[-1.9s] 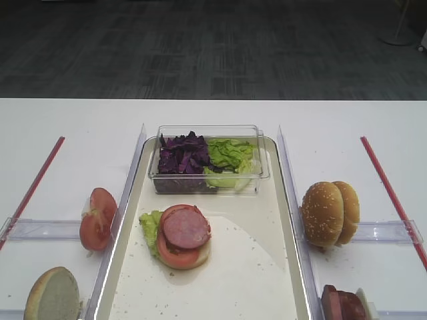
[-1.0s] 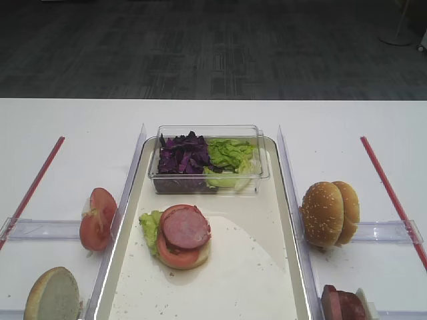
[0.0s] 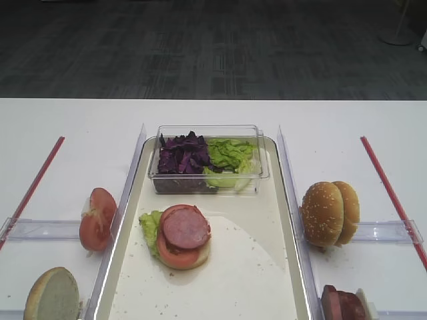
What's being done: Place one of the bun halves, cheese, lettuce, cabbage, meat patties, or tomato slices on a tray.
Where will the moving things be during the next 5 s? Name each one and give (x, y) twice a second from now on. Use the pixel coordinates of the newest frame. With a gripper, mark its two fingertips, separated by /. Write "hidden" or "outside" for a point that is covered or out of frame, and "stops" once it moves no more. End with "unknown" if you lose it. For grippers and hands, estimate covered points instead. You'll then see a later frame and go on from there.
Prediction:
robot's left gripper: outside outside outside outside outside/(15, 133) outside/(33, 125) (24, 124)/(65, 124) (94, 140)/(134, 141) (137, 146)/(177, 146) (157, 150)/(195, 150) (163, 150)/(199, 151)

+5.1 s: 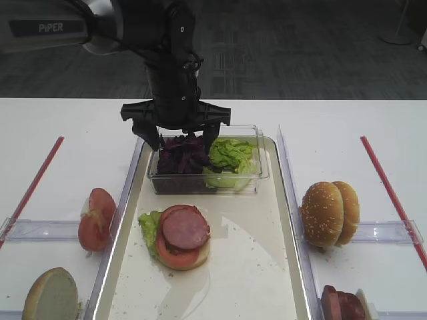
robot's left gripper: (165, 148)/(201, 149) (169, 147)/(202, 148) (167, 152)/(198, 152) (170, 148)/(199, 148) (167, 145)/(194, 145) (172, 153)/(197, 152) (171, 151)/(192, 152) (173, 150)/(187, 151) (176, 150)/(184, 151) (177, 143)/(180, 143) (173, 148)/(176, 148)

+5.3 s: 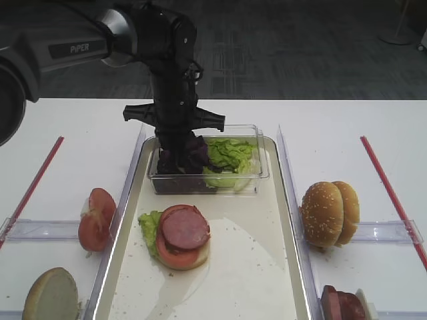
purple cabbage strips: (181, 158) (190, 126) (201, 109) (200, 114) (198, 133) (195, 172) (190, 200) (182, 213) (170, 228) (175, 229) (180, 230)
robot's left gripper: (177, 151)/(180, 152) (183, 115)/(186, 115) (198, 99)/(201, 99) (198, 102)/(201, 102) (200, 118)/(203, 118) (192, 154)/(196, 155) (184, 194)/(187, 195) (182, 193)/(186, 193) (166, 221)/(169, 222) (183, 218)/(187, 218) (190, 218)/(193, 219)

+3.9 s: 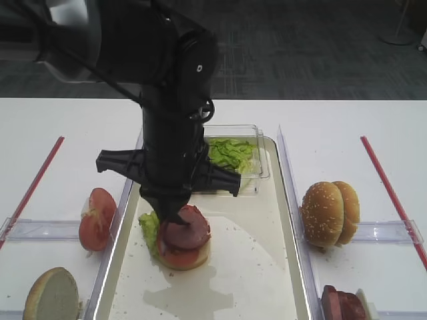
purple cabbage strips: (169, 227) (174, 228) (179, 230) (184, 231) (185, 232) (182, 251) stops
robot's left gripper: (166, 217)/(170, 218) (182, 219)/(185, 220) (189, 219)/(192, 220) (184, 217)/(187, 217) (182, 216)/(189, 217) (176, 216)/(194, 218) (173, 216)/(197, 218) (168, 208)/(192, 211) (172, 192)/(197, 195) (182, 152)/(220, 155) (188, 130)/(231, 132)

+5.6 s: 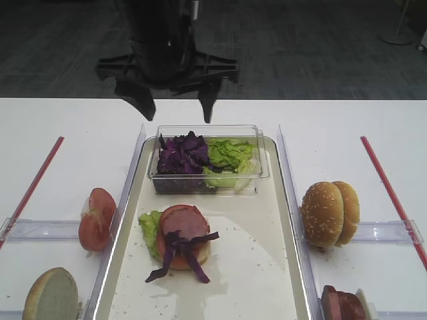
robot's left gripper: (160, 116)/(200, 117) (42, 84)/(81, 83) (3, 81)/(42, 80) outside/(39, 82) outside/(7, 121) outside outside outside outside outside outside

